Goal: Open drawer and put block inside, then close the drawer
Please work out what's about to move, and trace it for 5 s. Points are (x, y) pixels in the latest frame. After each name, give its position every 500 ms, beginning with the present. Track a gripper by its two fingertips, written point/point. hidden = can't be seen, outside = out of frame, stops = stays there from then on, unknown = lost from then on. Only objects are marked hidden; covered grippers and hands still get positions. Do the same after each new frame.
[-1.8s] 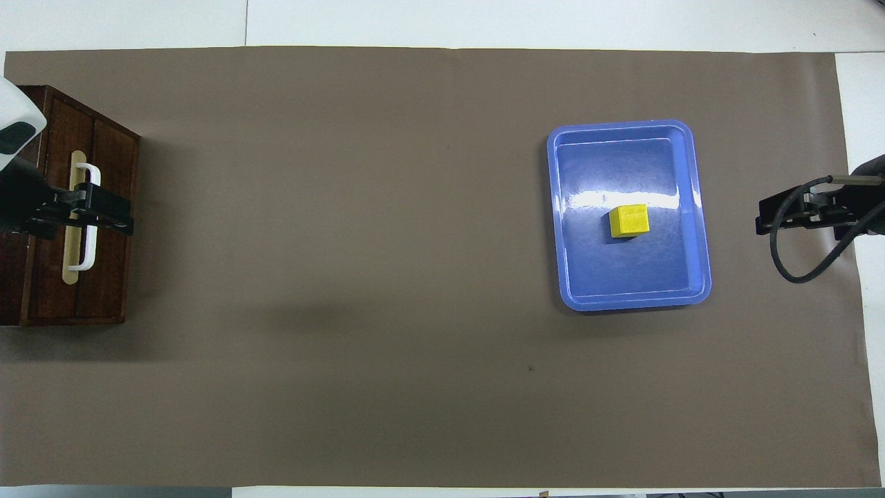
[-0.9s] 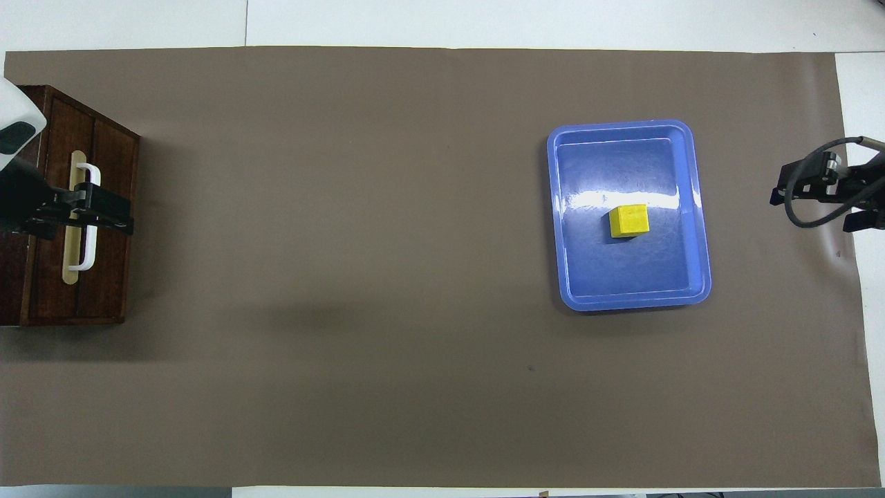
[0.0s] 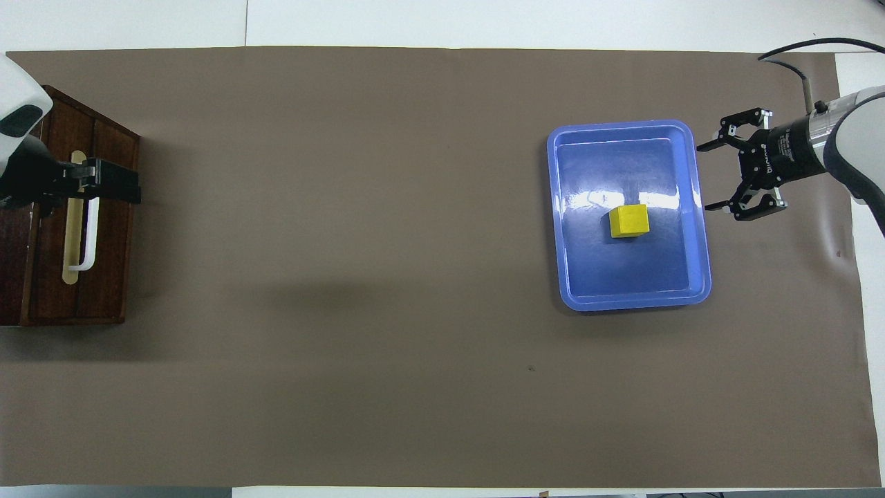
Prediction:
yellow block: (629, 221) (629, 221) (629, 221) (629, 221) (629, 221) (630, 215) (632, 202) (626, 173) (511, 179) (433, 190) (415, 200)
wooden drawer with white handle: (64, 210) (64, 210) (64, 210) (64, 210) (64, 210) (71, 210) (86, 208) (97, 208) (109, 208) stops
robot's left gripper: (134, 195)/(60, 199) (147, 194)/(71, 187) (155, 199)/(88, 190) (144, 204)/(77, 195) (151, 209)/(87, 200) (166, 206)/(103, 200) (209, 196)/(149, 192) (237, 187)/(178, 187) (261, 190)/(204, 191) (249, 173)/(187, 181) (271, 154)/(229, 198)
robot's right gripper: (707, 205)/(699, 151) (671, 216)/(665, 166) (651, 237)/(646, 190) (640, 242)/(638, 196) (636, 243)/(634, 199) (633, 238)/(631, 204) (631, 229)/(629, 202) (629, 188)/(628, 157) (518, 186)/(516, 155) (429, 207)/(430, 176) (423, 219)/(423, 188)

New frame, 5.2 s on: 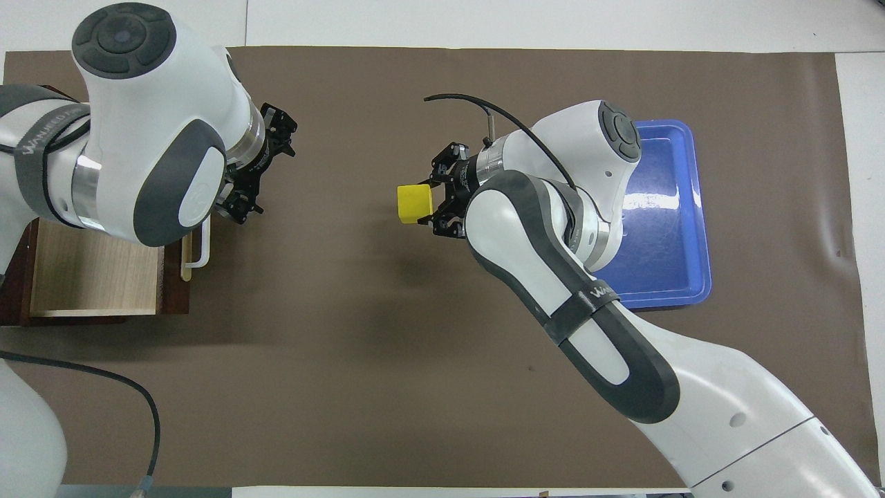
yellow block: (415, 203) (412, 201) (413, 201) (413, 201) (413, 201) (413, 201) (413, 201) (413, 201) (378, 193) (268, 177) (133, 174)
robot's left gripper: (286, 153)/(256, 205) (328, 129)/(331, 190) (382, 173)/(383, 229) (385, 173)/(392, 227) (394, 171)/(402, 224) (404, 186)/(410, 227) (404, 190)/(408, 221) (404, 190)/(409, 221) (377, 182)/(382, 213) (262, 167)/(264, 202) (113, 154)/(114, 191)
robot's right gripper: (422, 219)/(421, 188) (419, 217)/(419, 186) (420, 216)/(419, 185) (421, 217)/(420, 186) (421, 217)/(421, 186) (421, 218)/(420, 187) (422, 219)/(420, 188) (423, 224)/(421, 183) (432, 225)/(430, 172) (515, 215)/(493, 162) (649, 218)/(590, 188)

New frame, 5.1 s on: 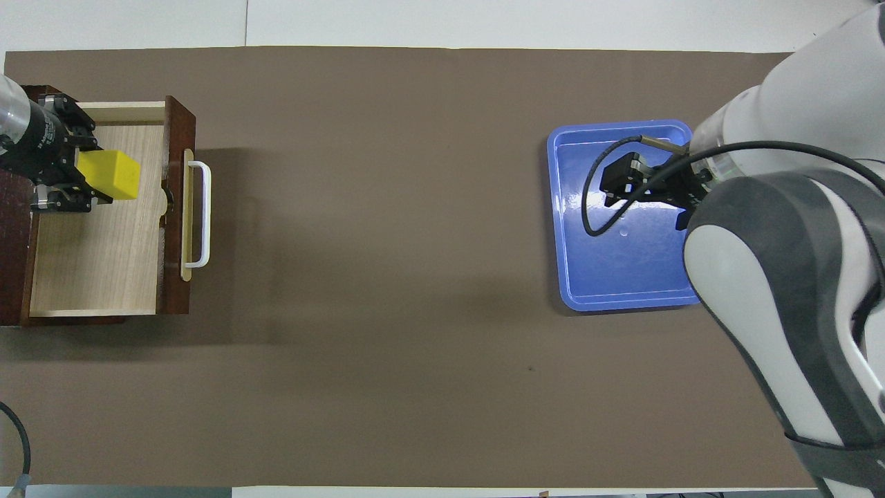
yellow block: (109, 174) (99, 211) (115, 240) (123, 248) stops
robot's left gripper: (105, 160)/(104, 197) (88, 198)/(87, 233) (114, 228)/(111, 261) (118, 230)/(116, 265) (102, 203)/(95, 261) (62, 197)/(12, 254) (103, 224)/(33, 255) (126, 248)/(53, 254) (131, 231)/(58, 233) (130, 216)/(59, 219) (207, 187)/(150, 225)
robot's right gripper: (673, 221)/(608, 198) (786, 227)/(713, 221) (798, 225)/(723, 223) (814, 226)/(740, 222) stops

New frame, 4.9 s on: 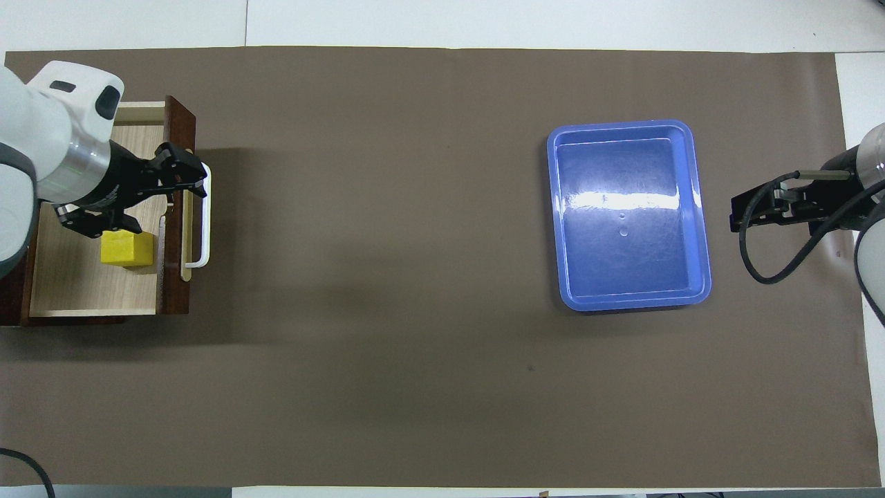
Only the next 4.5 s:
wooden drawer with white handle: (112, 208) (112, 208) (105, 210) (84, 212) (66, 211) stops
robot's left gripper: (197, 191)/(137, 224) (229, 186)/(199, 237) (200, 192)/(172, 243) (123, 185)/(103, 239) (71, 186)/(53, 242) (84, 177)/(42, 229) (135, 239)/(60, 257) (145, 249)/(73, 257) (126, 253)/(54, 259) (103, 232)/(29, 235)

